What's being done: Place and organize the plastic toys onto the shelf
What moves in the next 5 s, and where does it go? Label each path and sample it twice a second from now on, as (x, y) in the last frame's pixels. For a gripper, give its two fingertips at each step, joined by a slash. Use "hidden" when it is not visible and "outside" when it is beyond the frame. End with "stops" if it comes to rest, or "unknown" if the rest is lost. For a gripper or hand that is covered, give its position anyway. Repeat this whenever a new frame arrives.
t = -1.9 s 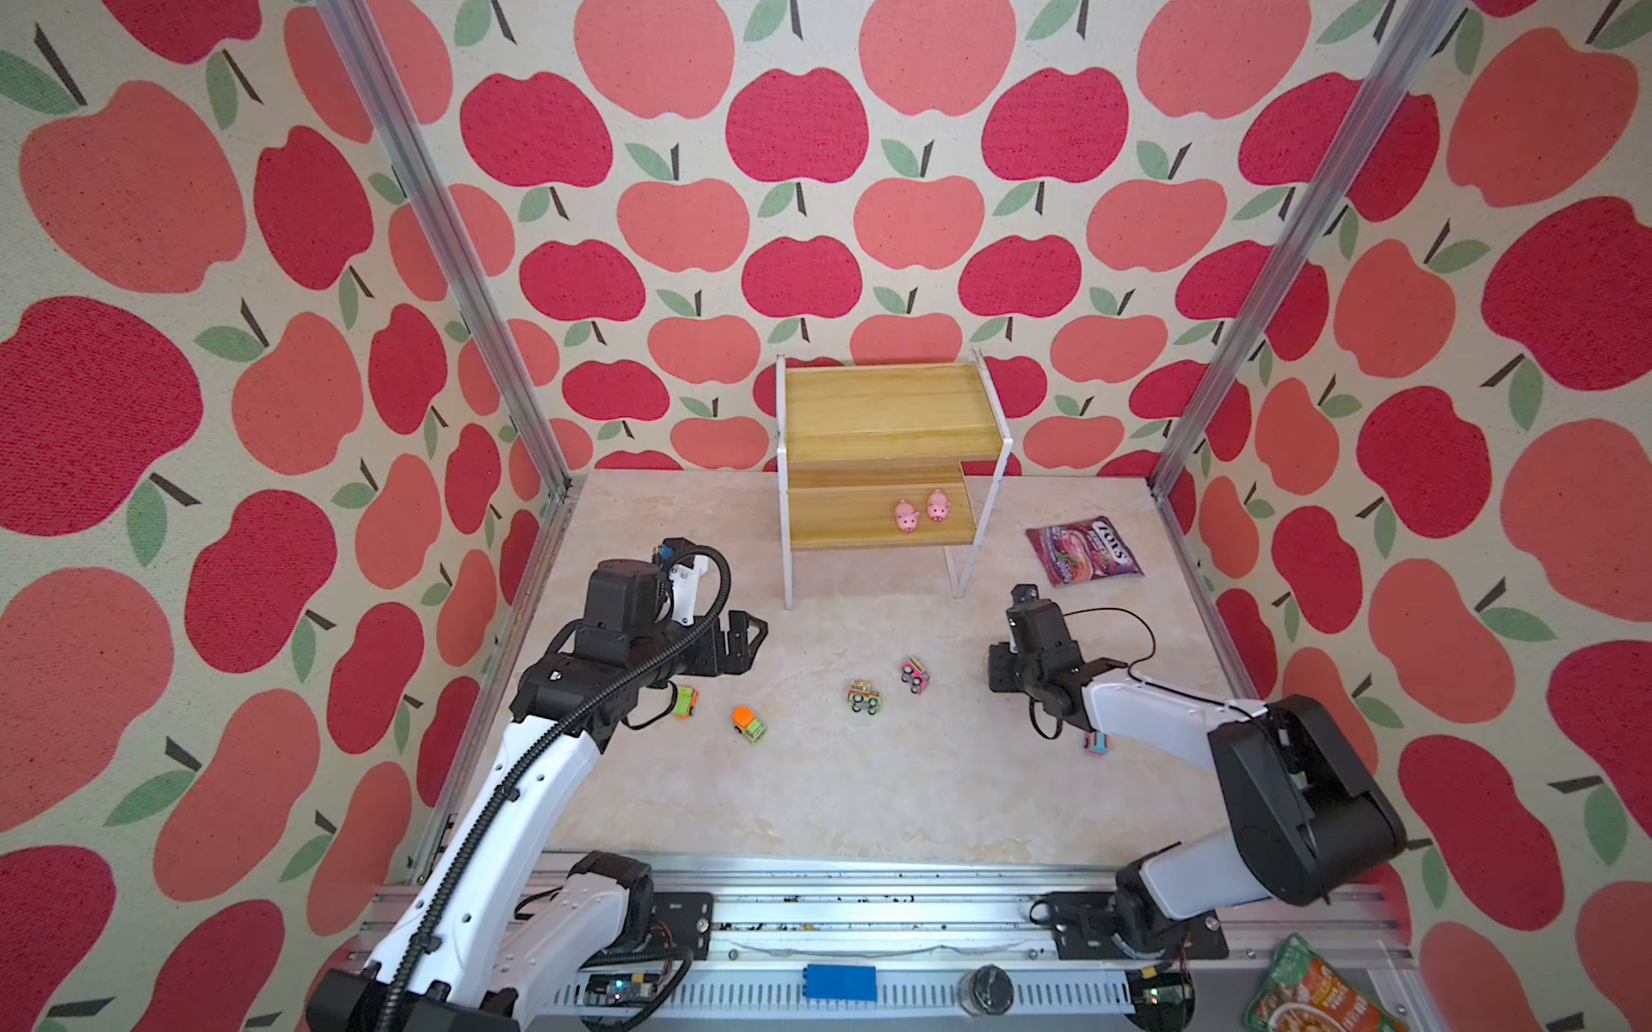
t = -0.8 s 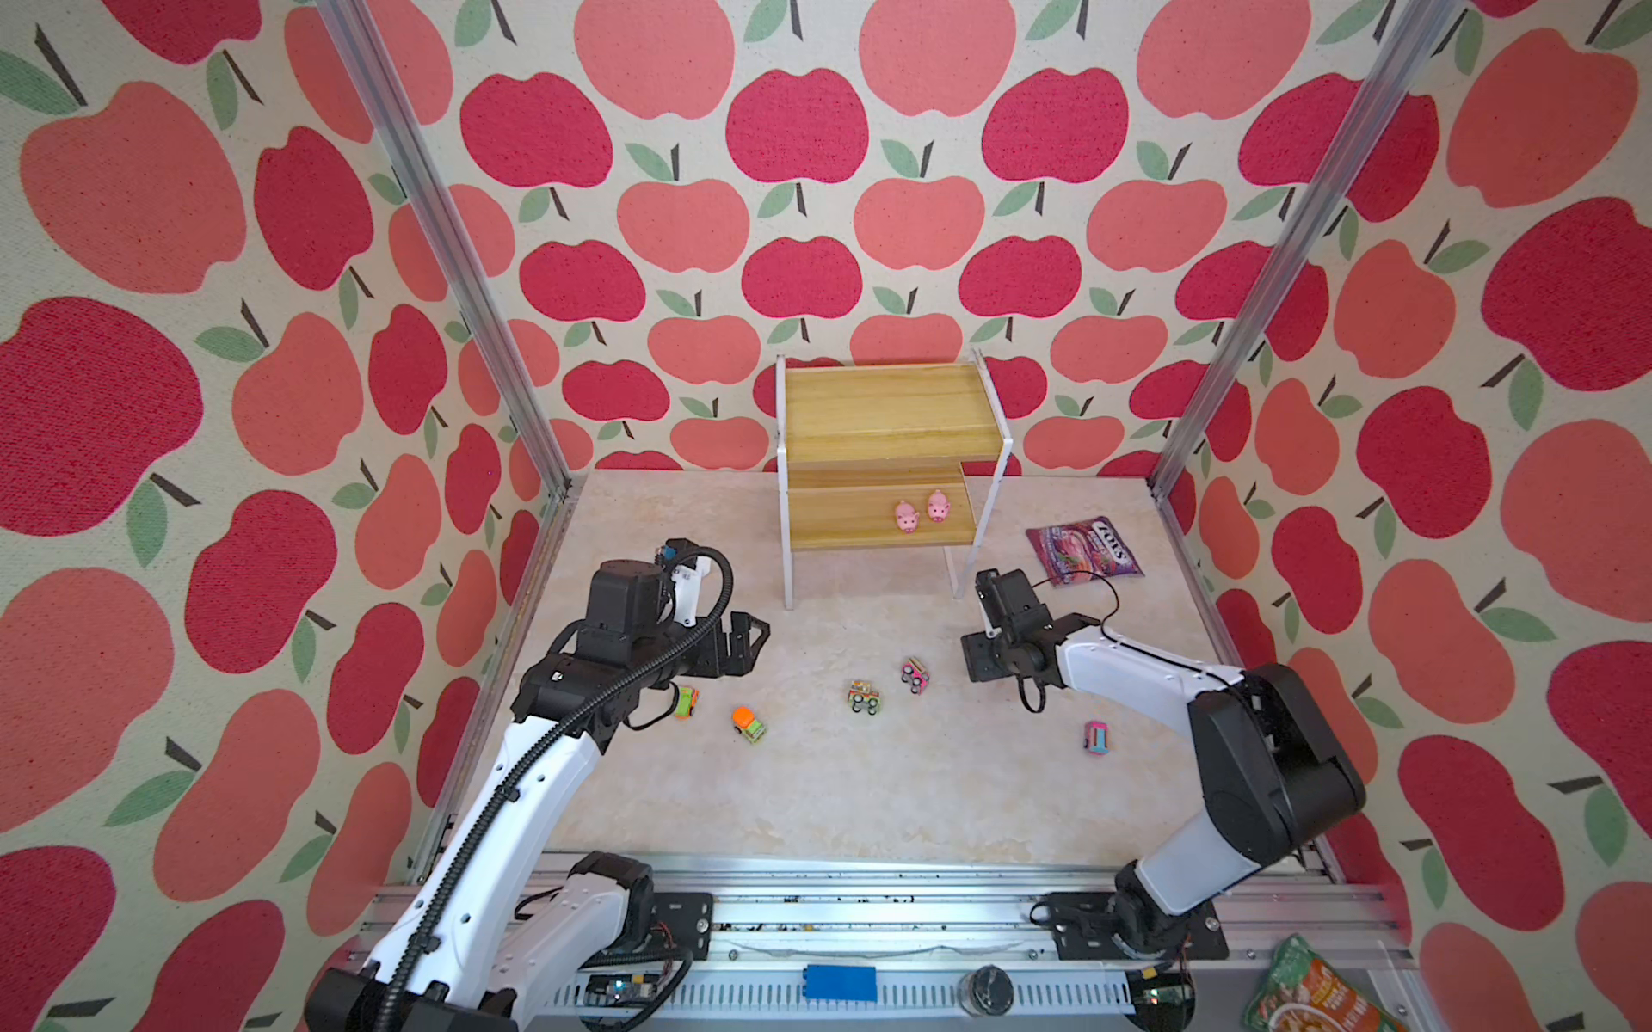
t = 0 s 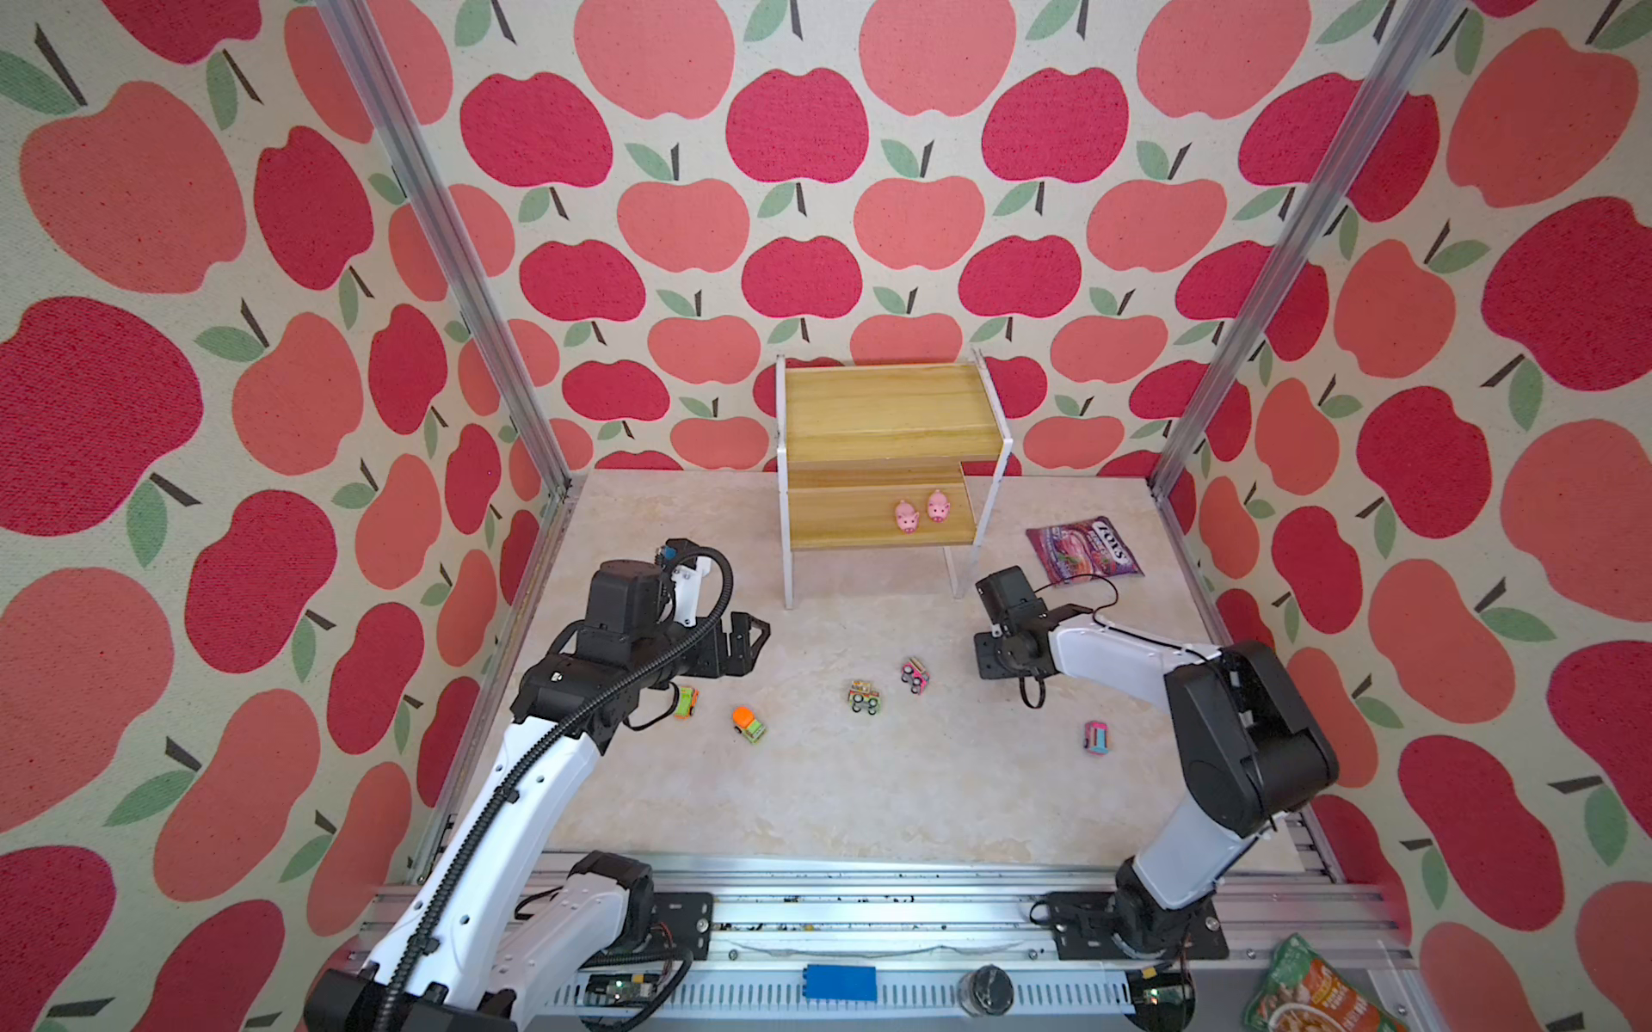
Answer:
right gripper: (983, 673)/(983, 642) (978, 681)/(989, 655) (961, 678)/(977, 659) (948, 681)/(964, 655) (962, 699)/(968, 666) (961, 697)/(966, 666) (958, 699)/(963, 666) (953, 694)/(976, 673) stops

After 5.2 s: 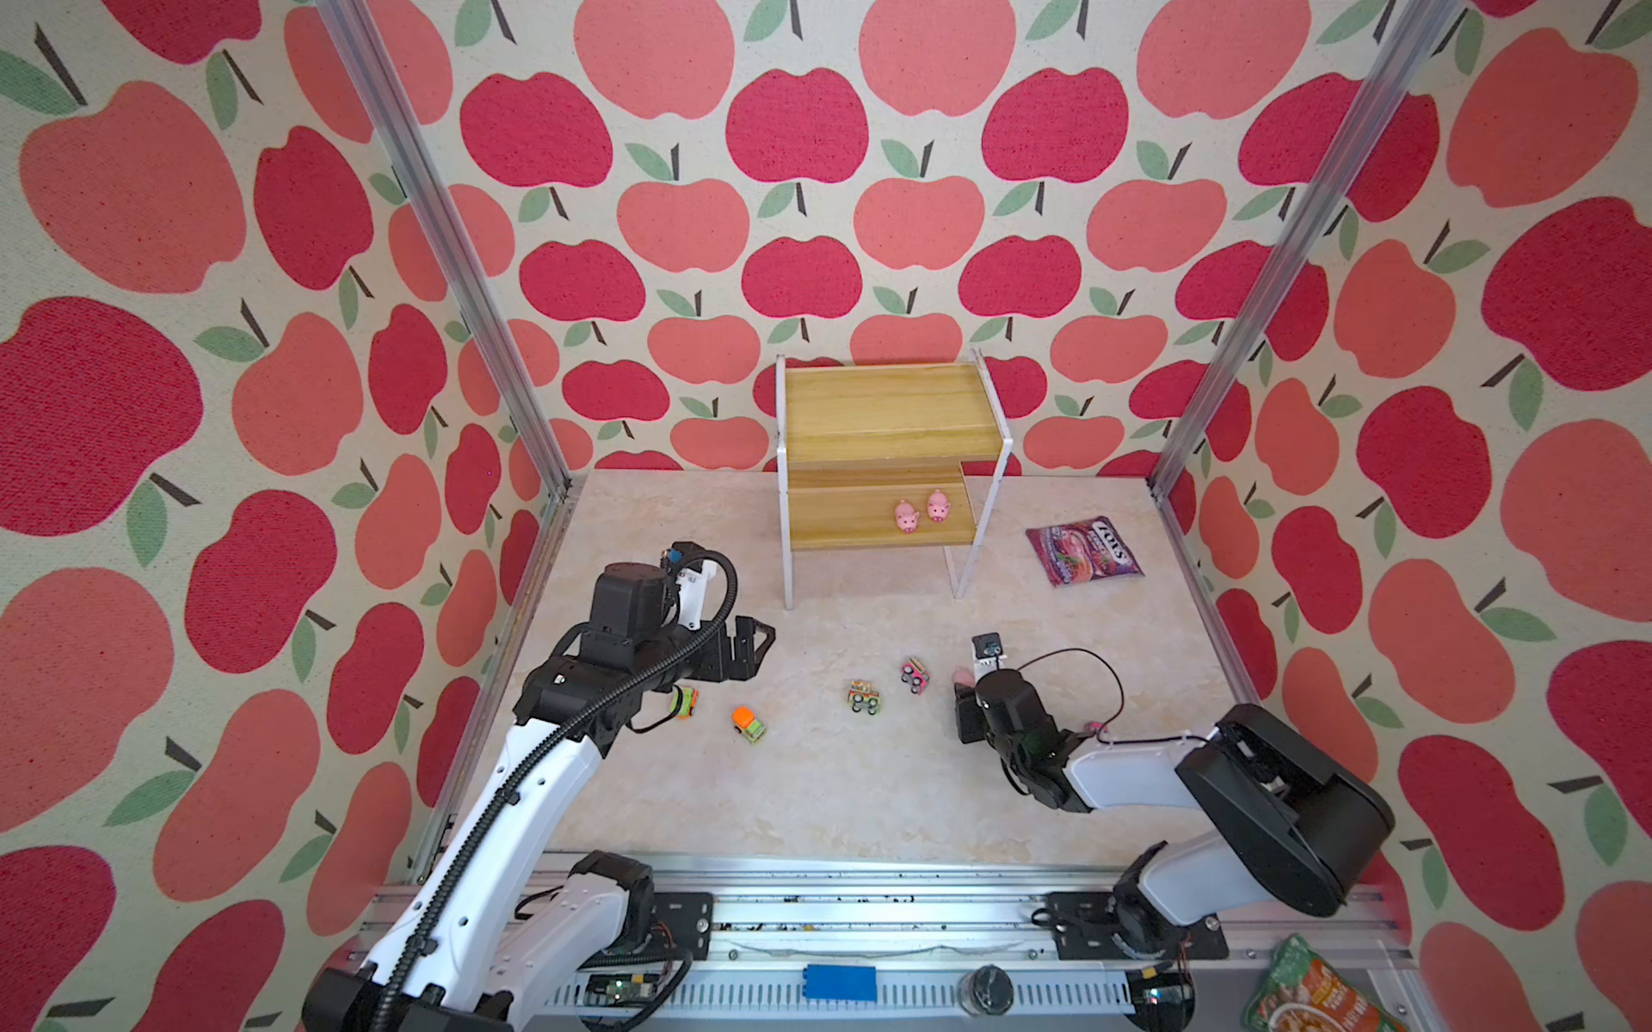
pink toy pig: (965, 679) (961, 655) (927, 579) (881, 536) (871, 518) (867, 513) hidden (867, 513) stops
left gripper: (774, 630)/(759, 617) (777, 632)/(761, 619) (774, 632)/(759, 619) (774, 632)/(759, 619) (774, 632)/(758, 619) (771, 630)/(755, 617) (752, 622)/(736, 608) (713, 613)/(696, 586) (671, 604)/(679, 568) (652, 598)/(686, 568) (659, 611)/(690, 587)
right gripper: (958, 686)/(978, 681) (953, 663)/(971, 658) (920, 590)/(940, 585) (873, 547)/(892, 542) (861, 527)/(882, 522) (852, 521)/(880, 516) (848, 537)/(883, 533) (840, 617)/(873, 611) (827, 706)/(861, 691) (825, 725)/(858, 704) (838, 710)/(872, 695)

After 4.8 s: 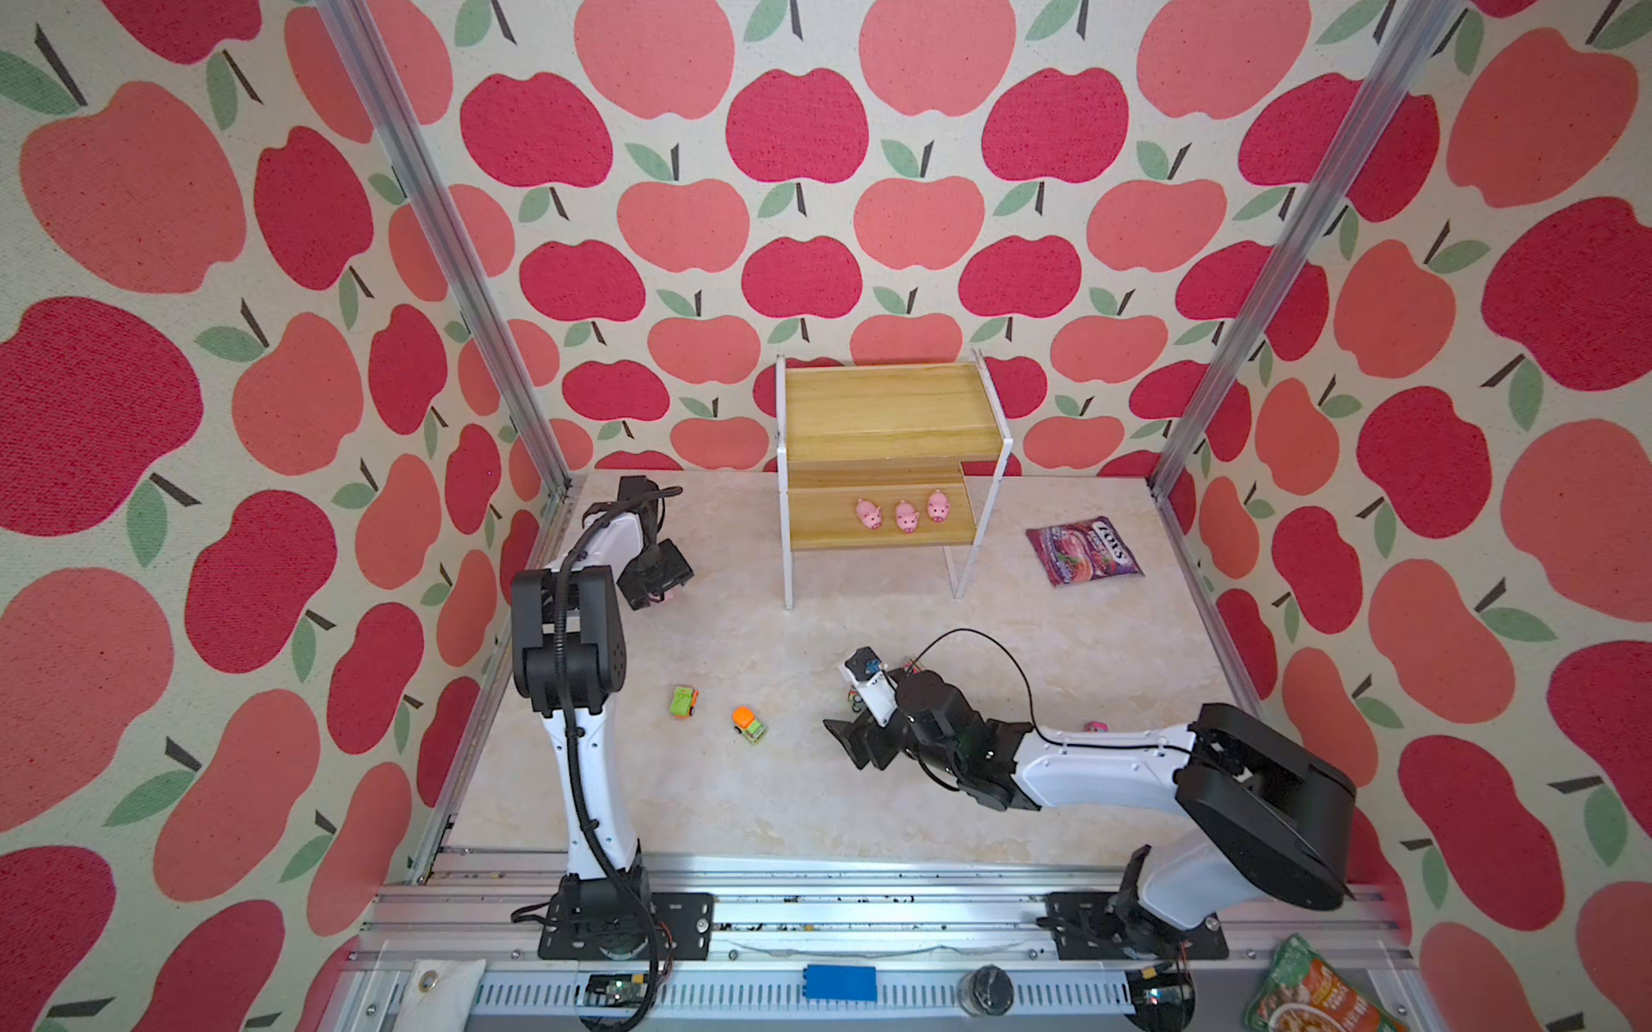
pink toy pig: (663, 591) hidden hidden hidden (790, 632) hidden hidden hidden hidden (814, 677) (826, 676)
left gripper: (653, 601)/(689, 575) (666, 622)/(692, 601) (813, 653)/(829, 645) (787, 635)/(816, 630) (749, 642)/(738, 609) (727, 617)/(695, 594) (725, 607)/(685, 587) stops
right gripper: (823, 725)/(857, 704) (854, 694)/(888, 684) (986, 632)/(1012, 635) (999, 637)/(1025, 637) (860, 691)/(883, 671) (799, 689)/(812, 651) (791, 676)/(800, 646) (792, 673)/(800, 645) (799, 680)/(811, 658) (809, 683)/(825, 668) (823, 676)/(841, 666)

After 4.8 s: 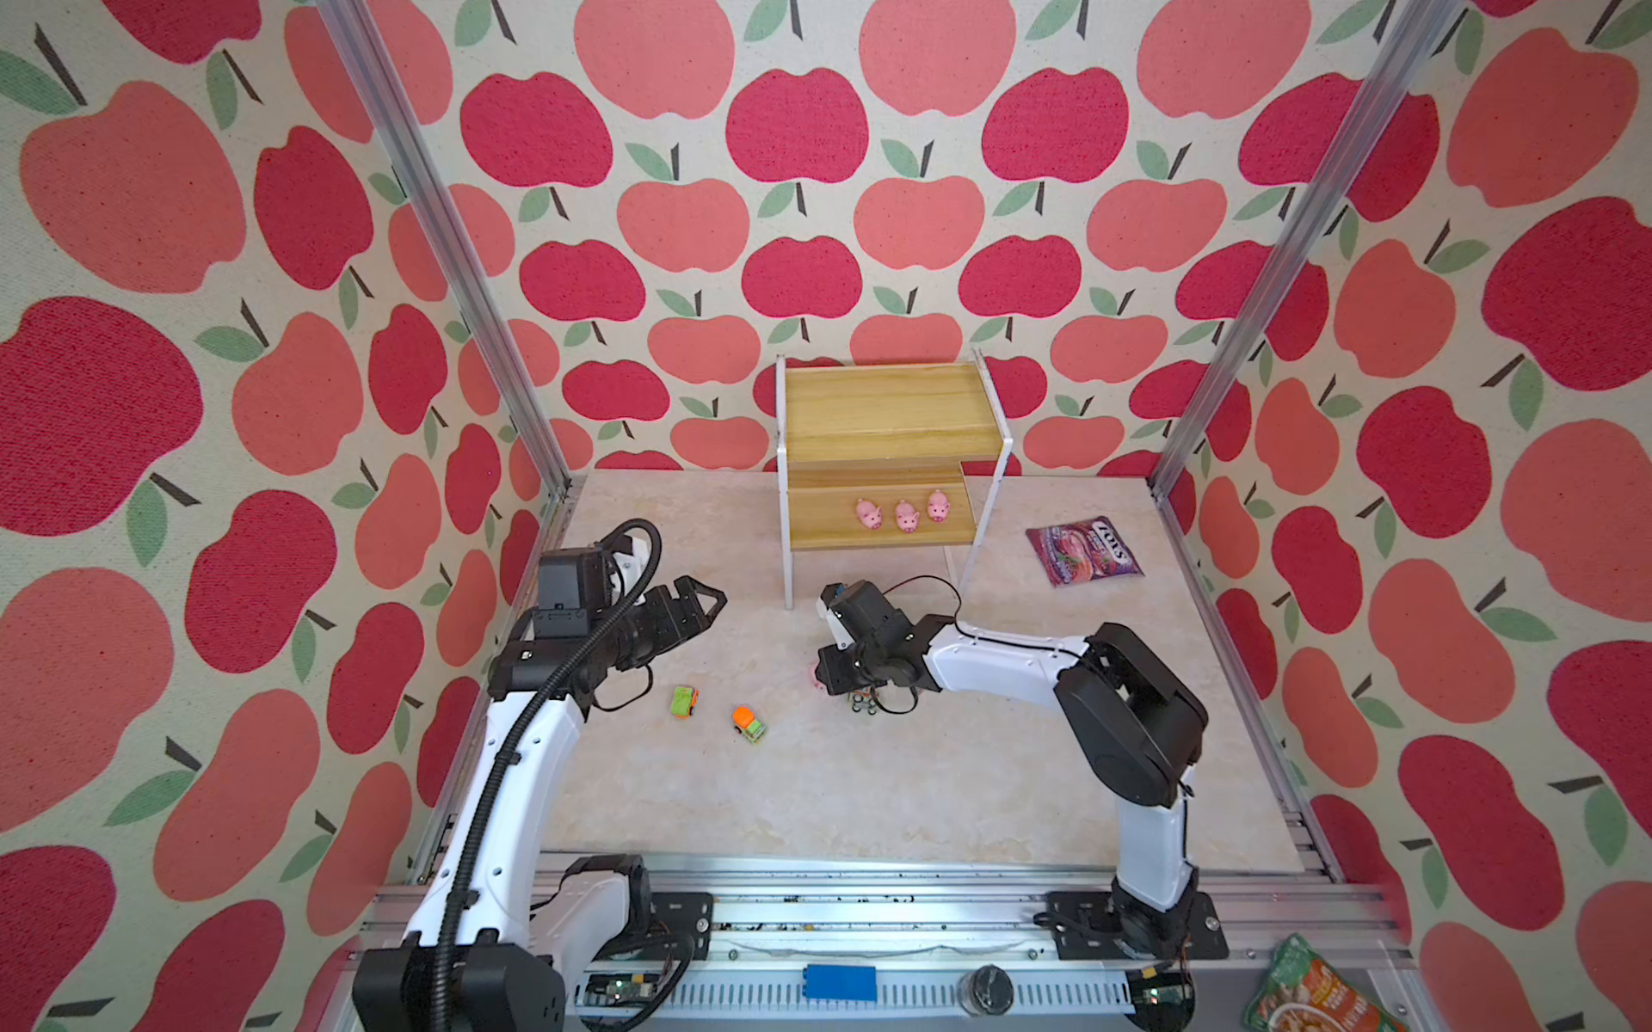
right gripper: (818, 679)/(836, 668) (831, 673)/(847, 663) (832, 677)/(847, 664) (826, 687)/(840, 671) (820, 697)/(833, 677) (811, 689)/(823, 666) (800, 671)/(810, 645) (787, 668)/(805, 648) (802, 670)/(807, 644) (802, 675)/(810, 651) (791, 679)/(813, 662)

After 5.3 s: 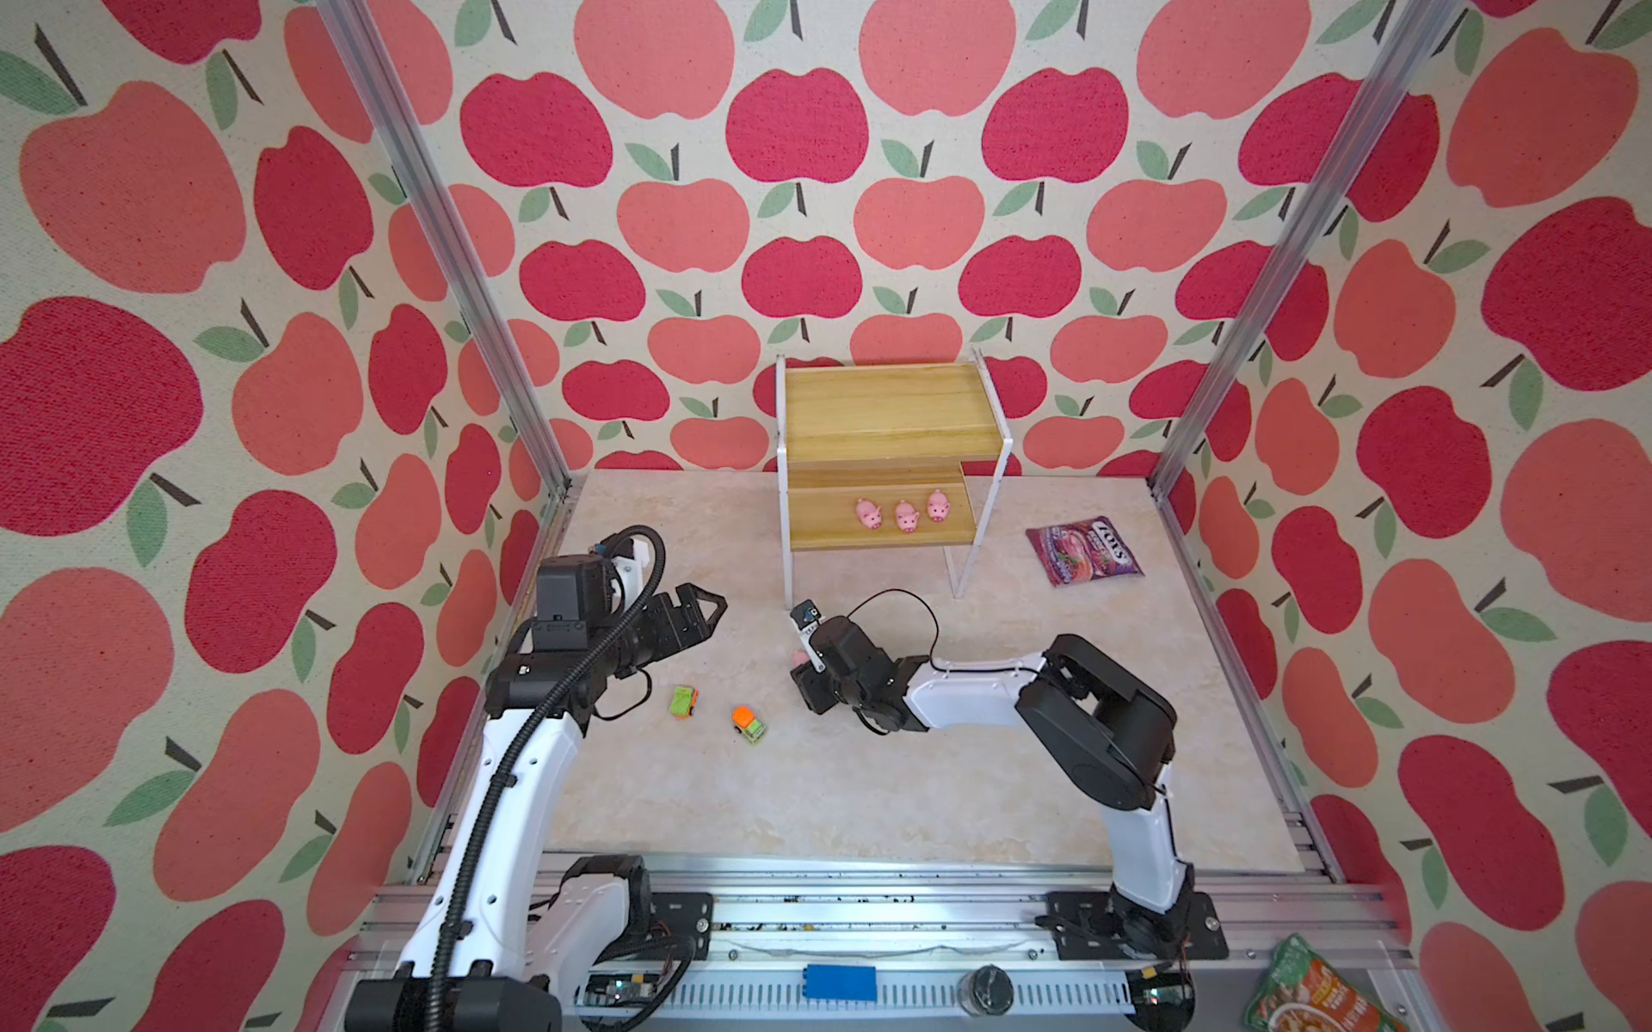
pink toy pig: (800, 668) (800, 660) (783, 660) (777, 663) (777, 663) (777, 663) (781, 648) (787, 622) (823, 550) (823, 521) hidden
left gripper: (725, 604)/(687, 583) (725, 601)/(684, 583) (720, 599)/(681, 579) (722, 599)/(682, 580) (725, 601)/(684, 580) (725, 601)/(684, 580) (724, 601)/(684, 580) (723, 601)/(684, 580) (725, 604)/(687, 583) (759, 622)/(731, 604) (760, 623)/(733, 608)
right gripper: (792, 676)/(813, 660) (795, 671)/(813, 658) (775, 671)/(798, 657) (767, 673)/(792, 660) (767, 673)/(792, 660) (770, 673)/(789, 660) (776, 658)/(791, 646) (782, 632)/(798, 622) (816, 560)/(834, 552) (813, 531)/(834, 524) (804, 529)/(828, 521)

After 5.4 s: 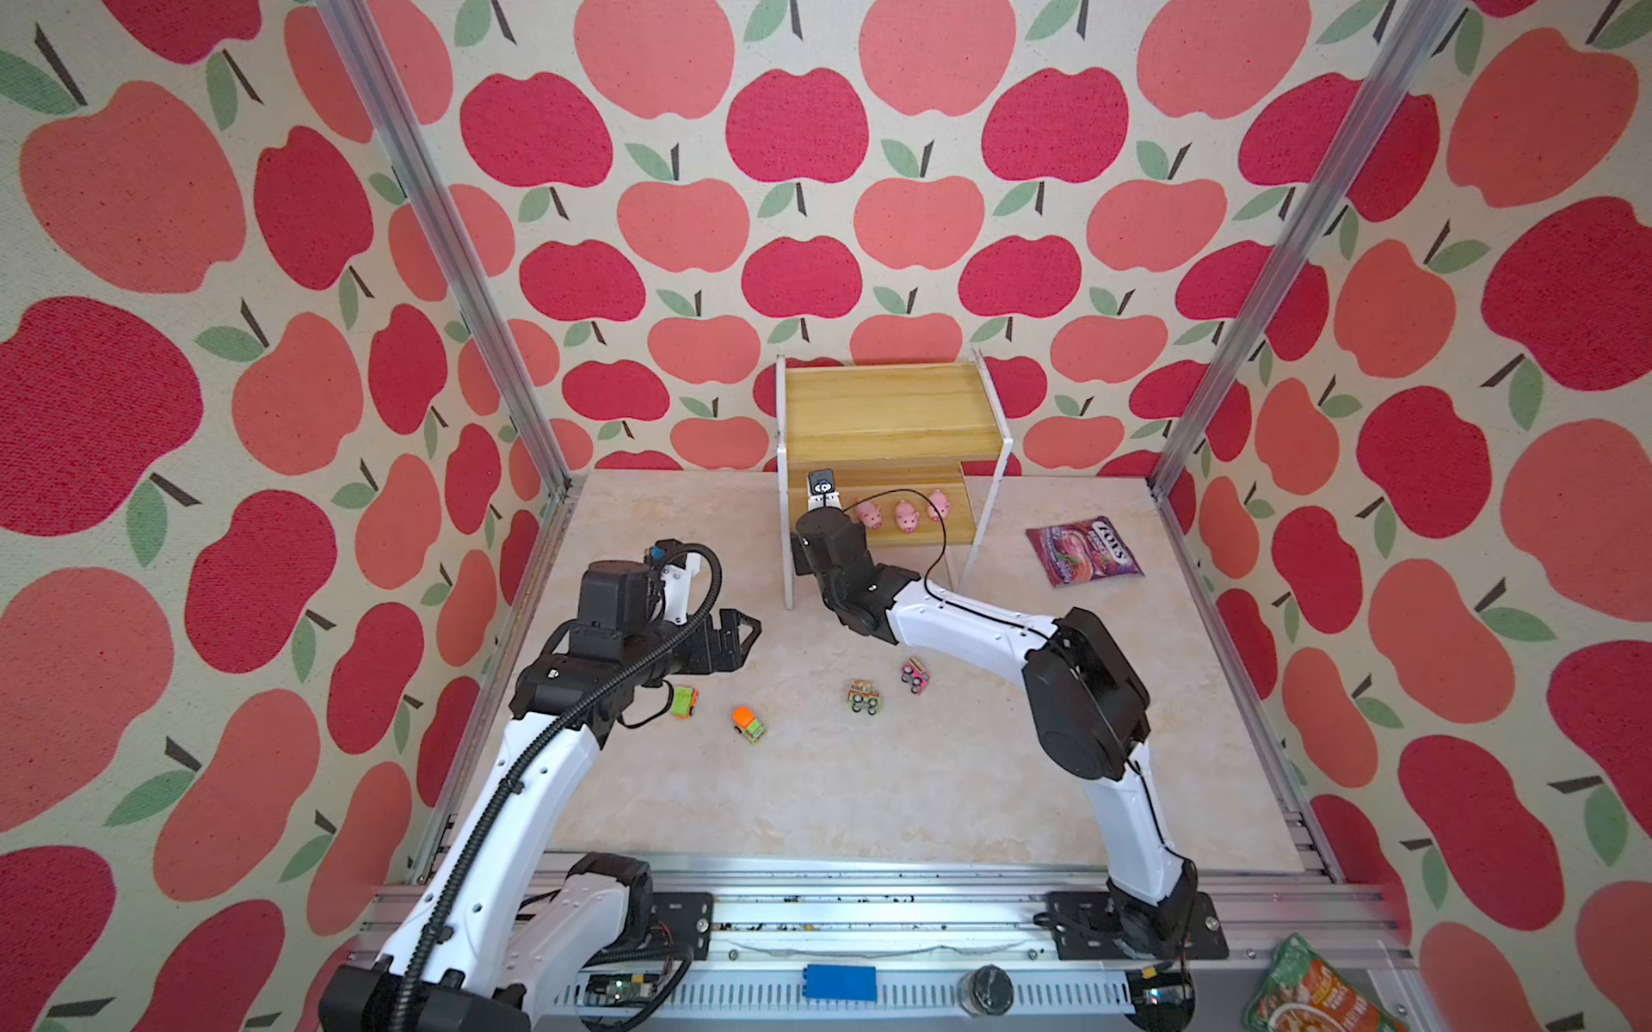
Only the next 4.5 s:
left gripper: (761, 624)/(736, 611) (753, 620)/(727, 607) (733, 615)/(709, 596) (735, 640)/(720, 611) (743, 672)/(740, 634) (743, 686)/(744, 643) (729, 673)/(725, 631) (715, 660)/(706, 619) (711, 654)/(699, 613) (708, 650)/(694, 610)
right gripper: (798, 526)/(823, 519) (800, 552)/(830, 544) (850, 634)/(881, 628) (826, 687)/(857, 677) (781, 730)/(812, 713) (751, 753)/(781, 733) (744, 746)/(772, 727) (737, 739)/(763, 721) stops

